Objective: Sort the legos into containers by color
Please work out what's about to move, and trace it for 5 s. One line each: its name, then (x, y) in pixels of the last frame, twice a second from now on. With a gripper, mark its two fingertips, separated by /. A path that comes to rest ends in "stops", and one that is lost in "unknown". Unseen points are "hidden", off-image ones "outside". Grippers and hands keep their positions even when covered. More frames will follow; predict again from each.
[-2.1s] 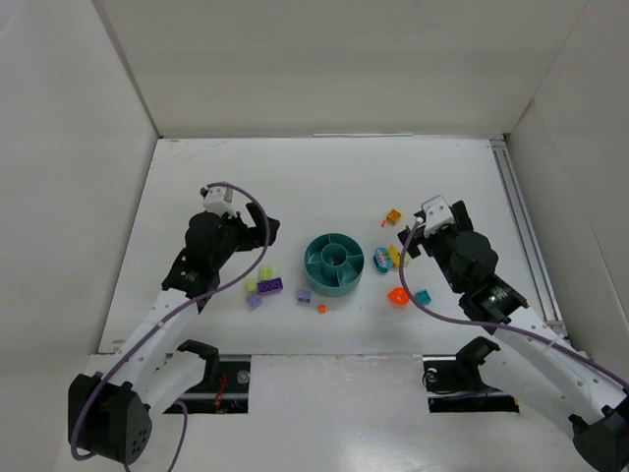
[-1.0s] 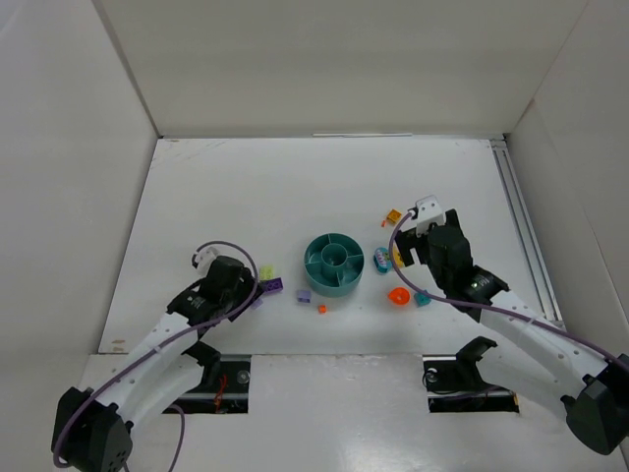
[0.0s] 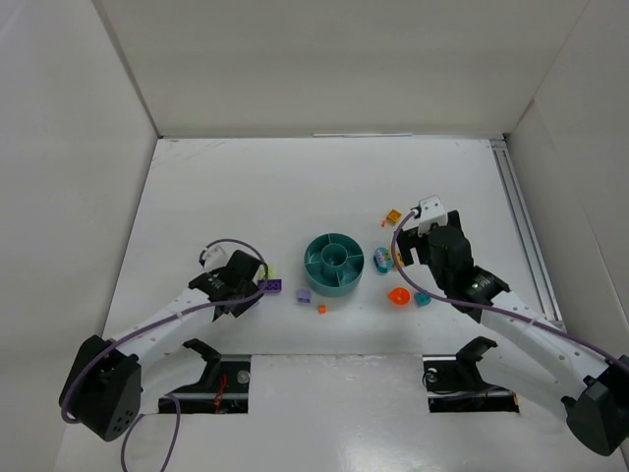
light purple brick: hidden (286, 247) hidden hidden hidden (318, 255) (318, 255) (318, 255) (319, 254) stops
robot's left gripper: (247, 303)/(255, 297) (273, 257)/(282, 253) (314, 238)/(323, 238) (314, 238)/(323, 238) (312, 240)/(327, 240) (277, 251)/(311, 246) (255, 289)/(287, 276) (222, 267)/(249, 243) stops
robot's right gripper: (406, 239)/(440, 227) (406, 238)/(441, 226) (410, 239)/(445, 227) (412, 246)/(446, 233) (413, 245)/(448, 232) (381, 263)/(406, 236) (342, 276)/(353, 242) (293, 313)/(287, 282) (293, 311)/(290, 281) (300, 305)/(298, 279) (301, 299)/(300, 288)

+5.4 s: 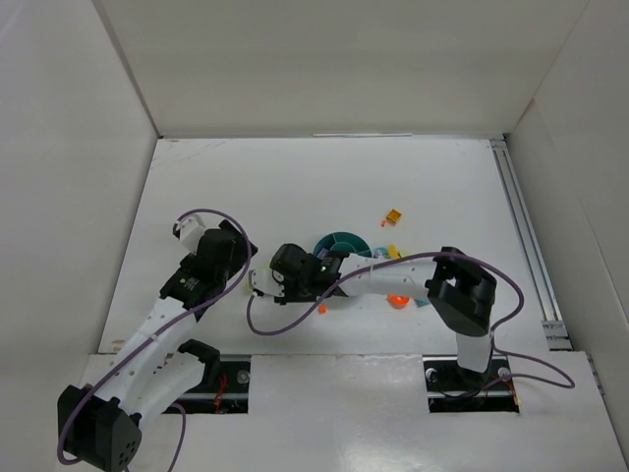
robot's left gripper: (223, 266)/(249, 243) (235, 265)/(263, 246) (244, 270)/(274, 255) (249, 272)/(278, 258) (263, 285)/(296, 277) (257, 289)/(289, 279) (256, 293)/(284, 283) (256, 295)/(274, 286) (254, 293)/(270, 283) (261, 288)/(267, 284) (261, 286)/(266, 283)
robot's right gripper: (299, 294)/(298, 286) (314, 247)/(315, 239) (322, 239)/(324, 230) (319, 244)/(323, 227) (325, 246)/(330, 224) (331, 253)/(337, 230) (332, 254)/(338, 231) stops

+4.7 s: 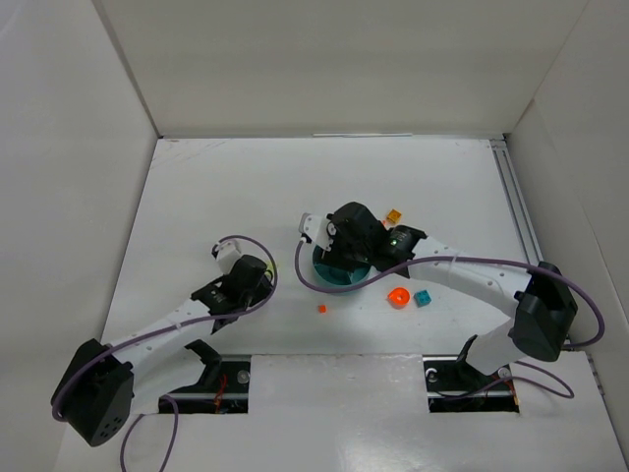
long dark purple brick: hidden hidden (309, 240) (330, 237) (328, 238) (328, 239) hidden (321, 254) stops
robot's left gripper: (261, 287)/(266, 284) (268, 276)/(273, 274) (311, 238)/(316, 240) (324, 236)/(329, 238) (322, 237)/(327, 239) (316, 235)/(328, 240) (296, 233)/(330, 240) (258, 263)/(290, 254) (255, 273)/(283, 266) (266, 270)/(279, 268) (276, 261)/(287, 260)
robot's right gripper: (335, 256)/(342, 234) (339, 252)/(347, 230) (359, 239)/(372, 216) (365, 242)/(380, 220) (370, 244)/(385, 222) (371, 247)/(386, 223) (368, 251)/(390, 219) (384, 237)/(410, 210) (395, 237)/(421, 212) (399, 235)/(426, 210) (399, 242)/(424, 216)

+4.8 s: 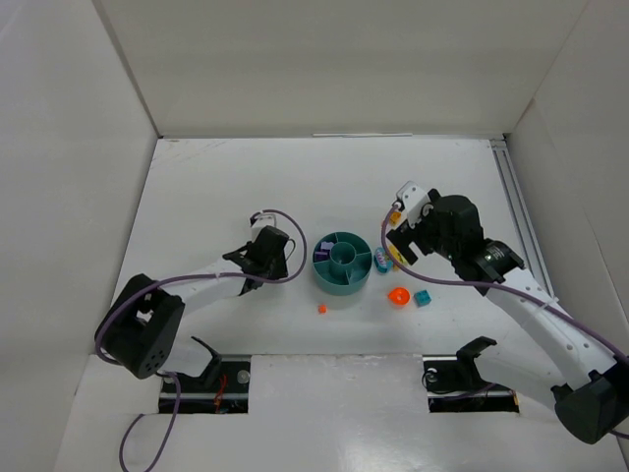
larger lime green brick: hidden (297, 238) (315, 249) (325, 256) (330, 262) (333, 279) stops
robot's left gripper: (270, 269)/(281, 268) (289, 246)/(298, 245) (314, 260)/(322, 259) (319, 260)/(327, 259) (322, 268)/(332, 266) (325, 264)/(338, 263) (298, 257)/(330, 249) (233, 282)/(260, 257) (216, 295)/(238, 270) (226, 294)/(241, 278) (231, 287)/(241, 278)
robot's right gripper: (398, 240)/(424, 214) (402, 241)/(429, 215) (401, 242)/(428, 216) (401, 243)/(427, 216) (402, 243)/(429, 216) (402, 243)/(429, 216) (401, 244)/(427, 217) (382, 247)/(406, 219) (395, 237)/(421, 212) stops

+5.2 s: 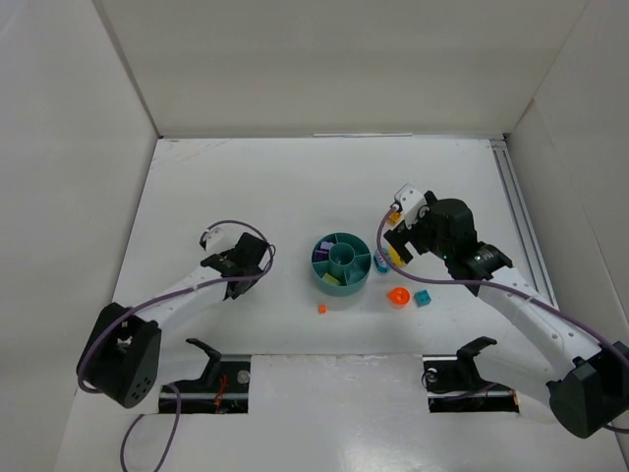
robot's left gripper: (240, 284)/(251, 275) (309, 251)/(321, 250) (335, 263)/(348, 266) (324, 263)/(343, 266) (313, 259)/(349, 265) (281, 252)/(317, 247) (261, 257)/(294, 245) (257, 254)/(289, 241) (257, 255)/(290, 244) stops
robot's right gripper: (393, 239)/(418, 215) (399, 237)/(425, 213) (405, 237)/(433, 213) (406, 237)/(434, 214) (407, 245)/(434, 222) (406, 277)/(430, 261) (402, 272)/(426, 257) (402, 259)/(425, 246) (402, 250)/(410, 244) (402, 232)/(408, 226) (342, 261)/(345, 252)

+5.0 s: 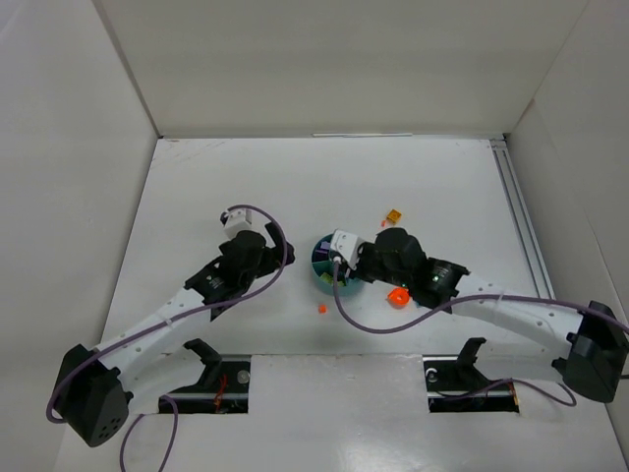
robot's left gripper: (260, 258)/(291, 247) (257, 266)/(289, 255) (258, 267)/(289, 255) (261, 269)/(292, 259) (296, 306)/(326, 310) (314, 308)/(331, 310) (316, 308)/(326, 308) (319, 309)/(323, 309) (346, 297)/(350, 298) (351, 263)/(356, 265) (354, 264)/(360, 267)
robot's right gripper: (342, 261)/(345, 252) (324, 265)/(327, 257) (323, 268)/(328, 254) (322, 268)/(329, 249) (370, 247)/(401, 221) (394, 256)/(427, 234) (396, 257)/(430, 235) (397, 257)/(431, 235) (405, 251)/(441, 233) (427, 241)/(463, 227) (427, 245)/(461, 229)

